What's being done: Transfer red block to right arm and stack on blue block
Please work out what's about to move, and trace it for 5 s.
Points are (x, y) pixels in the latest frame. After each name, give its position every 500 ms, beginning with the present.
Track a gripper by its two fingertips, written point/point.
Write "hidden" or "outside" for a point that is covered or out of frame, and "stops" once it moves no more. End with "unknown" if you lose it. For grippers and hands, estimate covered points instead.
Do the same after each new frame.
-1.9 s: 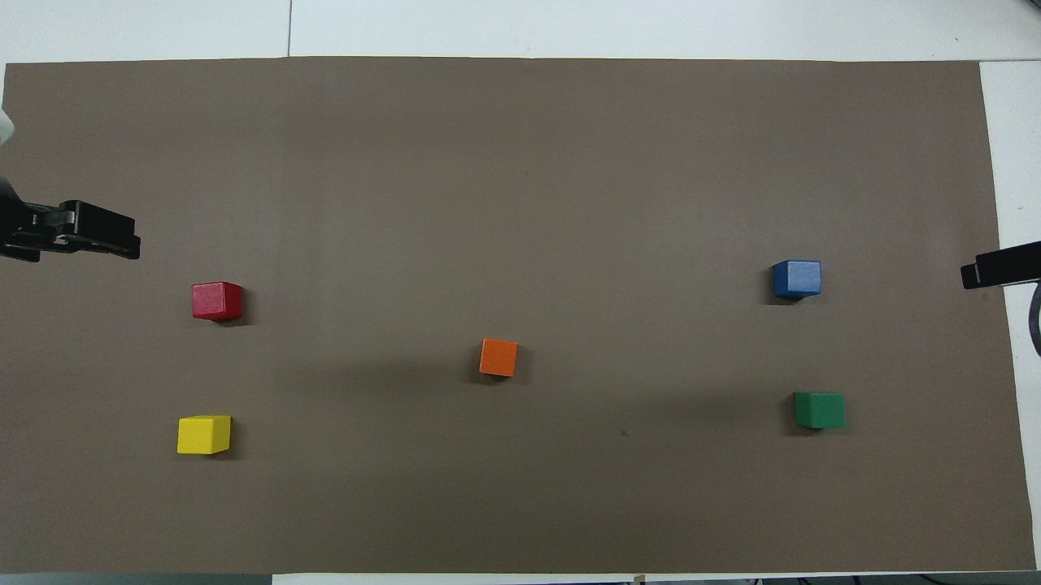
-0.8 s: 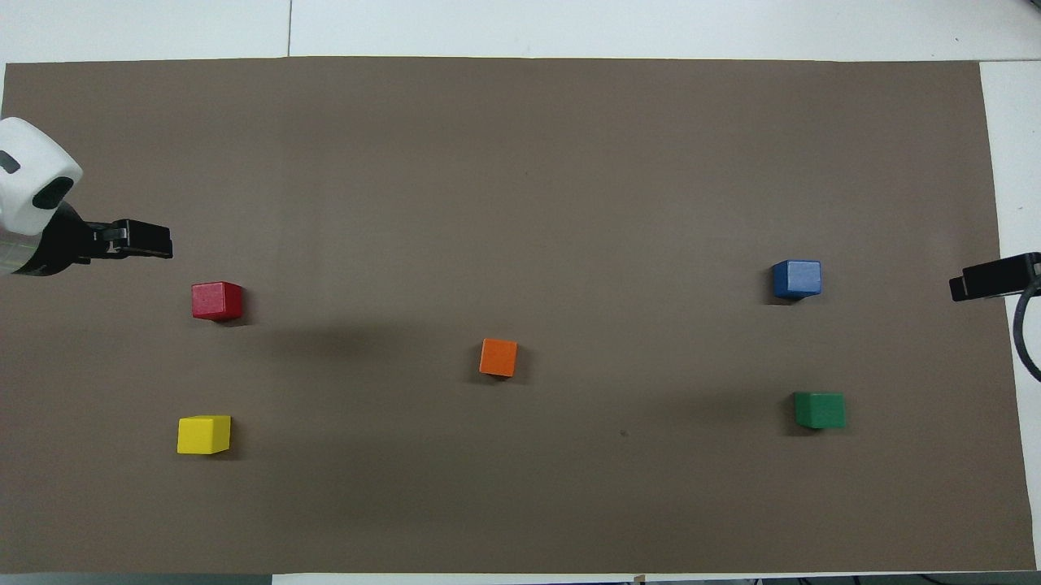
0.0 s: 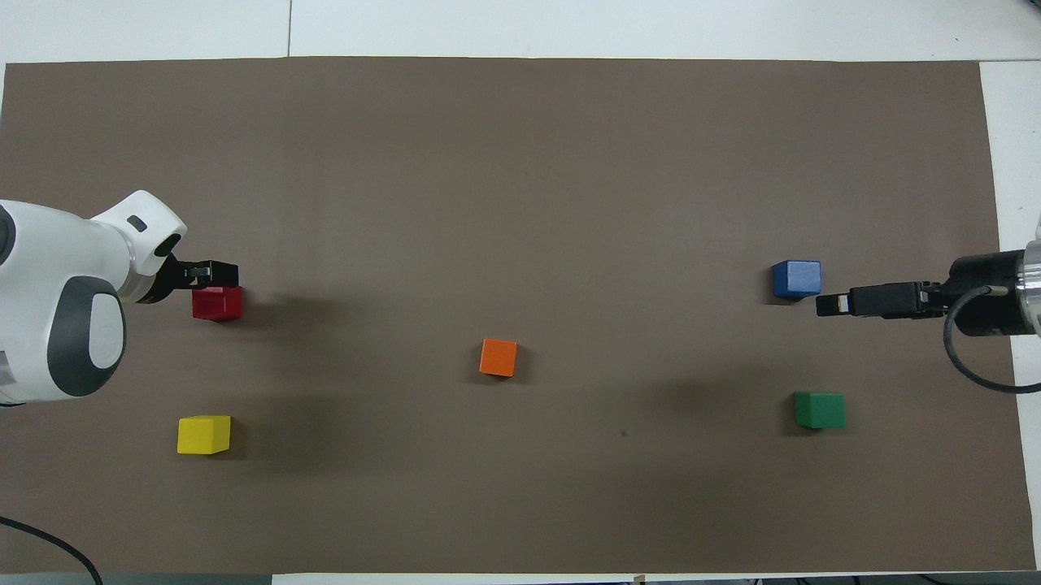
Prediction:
red block: (216, 301) (217, 300) (219, 293) (225, 291) (372, 335) (462, 333) (527, 373) (527, 398) (529, 401) (528, 395) (521, 375)
robot's left gripper: (227, 276)/(166, 280) (244, 297)/(186, 301) (237, 287)/(204, 292) (273, 280)/(239, 303) (394, 312)/(370, 358) (487, 304)/(483, 357) (529, 344)/(532, 395) (531, 371)/(534, 420) (531, 372)/(534, 421) (473, 304)/(487, 391) (308, 245)/(315, 333)
robot's right gripper: (863, 306)/(822, 305) (781, 302)/(778, 299) (694, 324)/(716, 321) (627, 340)/(675, 331) (568, 362)/(625, 355) (542, 386)/(602, 385) (524, 388)/(583, 389) (503, 394)/(566, 395) (506, 395)/(542, 396) (505, 385)/(541, 388) (500, 372)/(533, 373)

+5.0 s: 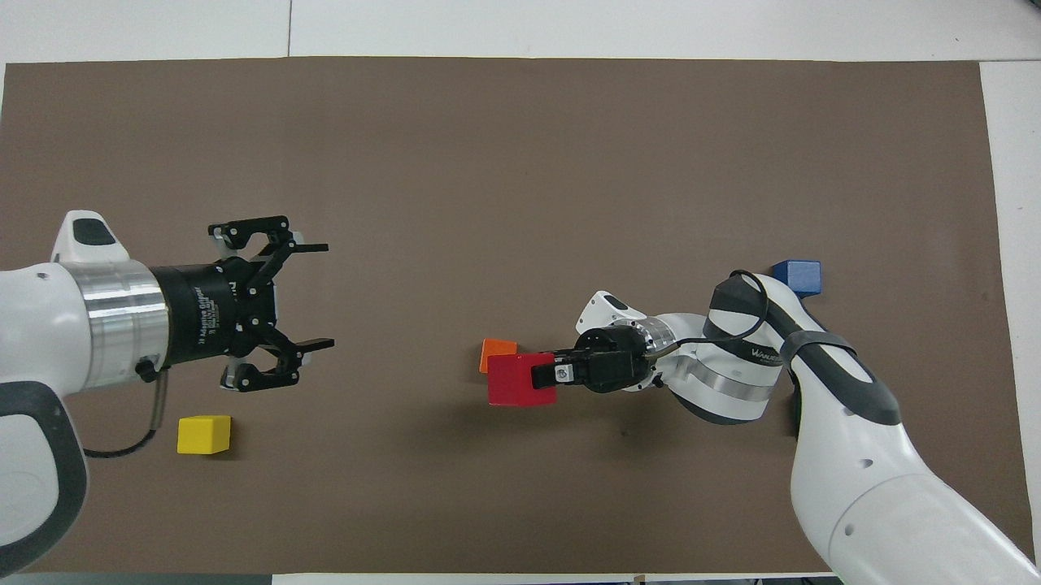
red block: (520, 379) (532, 308) (537, 277) (588, 288) (669, 304) (739, 307) (811, 311) (832, 300) (824, 288) (818, 283) (817, 282)
robot's left gripper: (316, 246)/(323, 334) (207, 273)/(152, 333) (135, 268)/(42, 291) (192, 283)/(102, 296) (160, 268)/(71, 276) (157, 267)/(68, 275) (155, 267)/(66, 275) (152, 266)/(63, 274) (145, 257)/(53, 266) stops
robot's right gripper: (500, 375)/(534, 376) (512, 310)/(539, 302) (524, 280)/(529, 265) (594, 290)/(585, 277) (671, 305)/(644, 295) (788, 303)/(747, 304) (850, 314)/(808, 313) (853, 292)/(814, 292) (839, 283)/(803, 284) stops

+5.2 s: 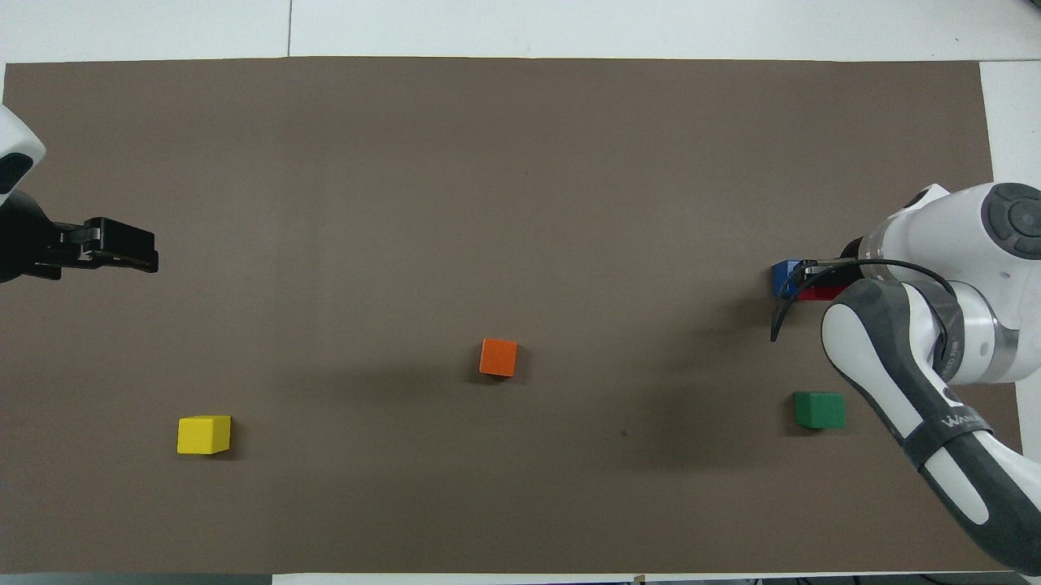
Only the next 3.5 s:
robot's right gripper: (837, 279)/(802, 279) (833, 279)/(798, 278) (843, 277)/(788, 276) (881, 246)/(815, 248) (980, 235)/(898, 242) outside/(963, 277) outside/(970, 253) outside/(966, 253)

